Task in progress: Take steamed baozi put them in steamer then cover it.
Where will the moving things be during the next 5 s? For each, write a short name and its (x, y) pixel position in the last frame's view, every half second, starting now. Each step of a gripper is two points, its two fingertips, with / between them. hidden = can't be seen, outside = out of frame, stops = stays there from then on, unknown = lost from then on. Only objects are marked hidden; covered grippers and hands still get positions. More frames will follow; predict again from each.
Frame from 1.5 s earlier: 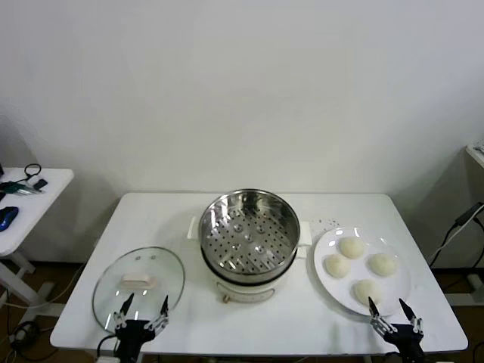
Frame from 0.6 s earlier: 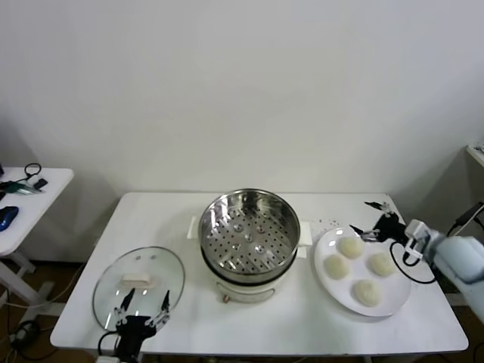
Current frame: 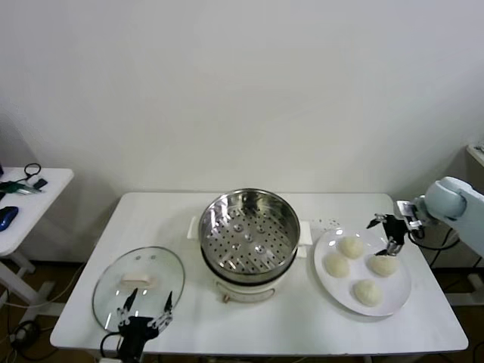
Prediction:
white baozi: (351, 247) (350, 244) (349, 241) (349, 238) (300, 190) (265, 200) (252, 212) (248, 215) stops
robot's left gripper: (137, 287)/(170, 290) (136, 289)/(170, 292) (137, 289)/(171, 292) (137, 290)/(170, 293) (133, 288)/(167, 290) (127, 286)/(162, 288) stops
robot's right gripper: (370, 232)/(377, 258) (359, 234)/(365, 258) (352, 235)/(356, 256) (349, 225)/(354, 242) (295, 170)/(310, 187) (252, 200)/(273, 206) (241, 209)/(261, 212) (236, 210)/(263, 214) (284, 172)/(308, 190) (338, 218)/(350, 244) (339, 244)/(346, 270)

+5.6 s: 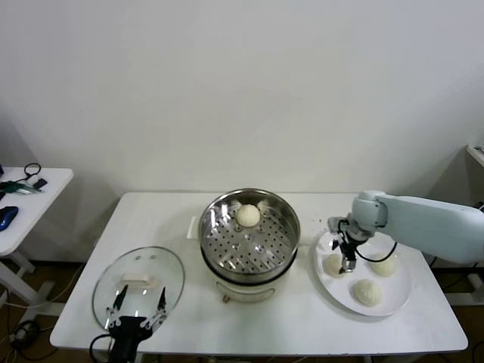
white baozi: (337, 265) (335, 263) (338, 240) (289, 203) (238, 213) (220, 229) (218, 234) stops
robot's right gripper: (335, 250)/(341, 274) (335, 252)/(340, 271) (336, 227)/(343, 245) (285, 180)/(292, 201) (229, 203)/(235, 223) (216, 220)/(221, 239) (219, 210)/(229, 235) (312, 209)/(324, 236) (354, 260)/(364, 289) (365, 275)/(376, 304) (366, 279)/(375, 305)

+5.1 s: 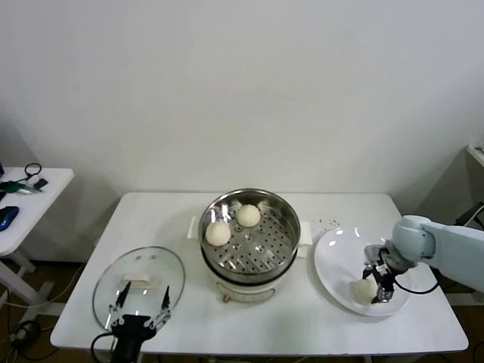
white baozi: (367, 291) (361, 261) (295, 194) (277, 217) (259, 240) (245, 259) stops
white baozi: hidden (383, 264) (383, 264) (383, 264) (383, 264) (383, 264) (383, 264) (383, 264) (383, 264) (381, 261) (371, 245)
robot's right gripper: (365, 279)/(374, 304) (356, 250)/(368, 271) (284, 188)/(306, 202) (245, 234)/(269, 238) (235, 257)/(259, 258) (235, 240)/(267, 245) (332, 195)/(355, 217) (382, 237)/(397, 264) (387, 249)/(397, 275) (385, 252)/(392, 275) (381, 248)/(386, 268)

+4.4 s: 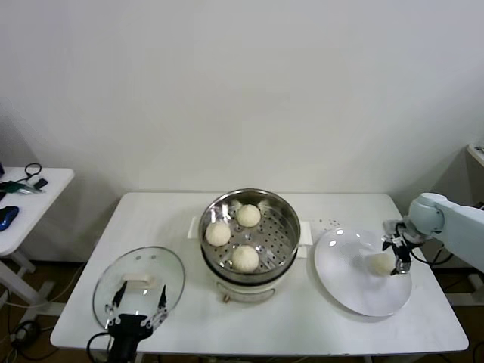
white baozi: (383, 264) (373, 248) (340, 225) (281, 202) (268, 224) (273, 233) stops
robot's left gripper: (126, 280)/(164, 284) (128, 281)/(165, 284) (131, 280)/(168, 284) (126, 277)/(163, 281) (122, 277)/(160, 281) (124, 277)/(161, 281) (122, 277)/(160, 280) (123, 275)/(161, 279) (117, 272)/(155, 276) (86, 274)/(121, 283) (105, 282)/(121, 294)
robot's right gripper: (386, 251)/(394, 277) (382, 251)/(388, 271) (349, 205)/(354, 226) (281, 190)/(287, 212) (271, 216)/(278, 237) (275, 222)/(282, 243) (274, 199)/(280, 227) (310, 140)/(295, 164) (358, 146)/(333, 161) (387, 243)/(360, 248) (391, 287)/(363, 289)

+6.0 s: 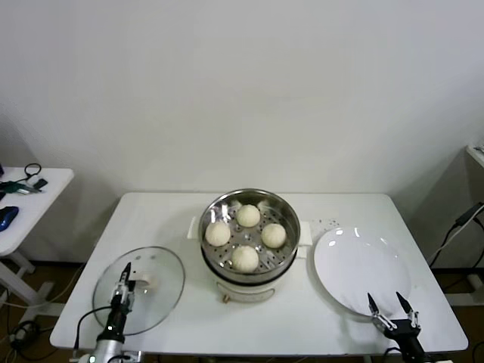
glass lid with white handle: (138, 290) (136, 270) (134, 250) (132, 230) (195, 226) (247, 228) (256, 228) (251, 231) stops
robot's left gripper: (129, 262)/(135, 272) (131, 265)/(133, 267) (107, 245)/(108, 247) (117, 205)/(118, 207) (182, 200)/(183, 202) (235, 199)/(236, 201) (251, 202)/(251, 203) (248, 206)/(248, 208) (250, 207)/(250, 210) (242, 202)/(246, 218) (204, 193)/(222, 215)
robot's right gripper: (396, 297)/(367, 297) (395, 292)/(366, 292) (394, 282)/(365, 284) (388, 278)/(358, 281) (380, 275)/(351, 280) (384, 276)/(355, 282) (387, 279)/(358, 284) (387, 279)/(358, 284) (385, 279)/(356, 284) (383, 278)/(355, 284) (383, 273)/(354, 276)

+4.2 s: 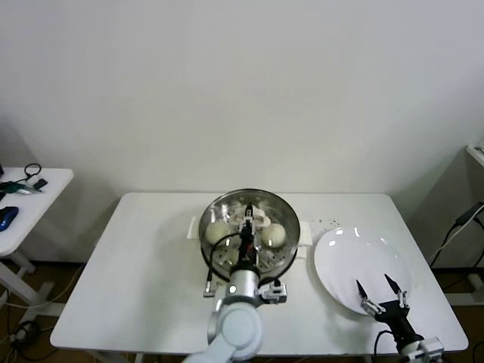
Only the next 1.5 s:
robot's left gripper: (249, 204)/(250, 212) (232, 200)/(239, 221) (179, 196)/(206, 215) (127, 241)/(162, 248)
robot's right gripper: (384, 279)/(356, 284) (383, 277)/(354, 282) (384, 270)/(355, 273) (384, 271)/(354, 273)

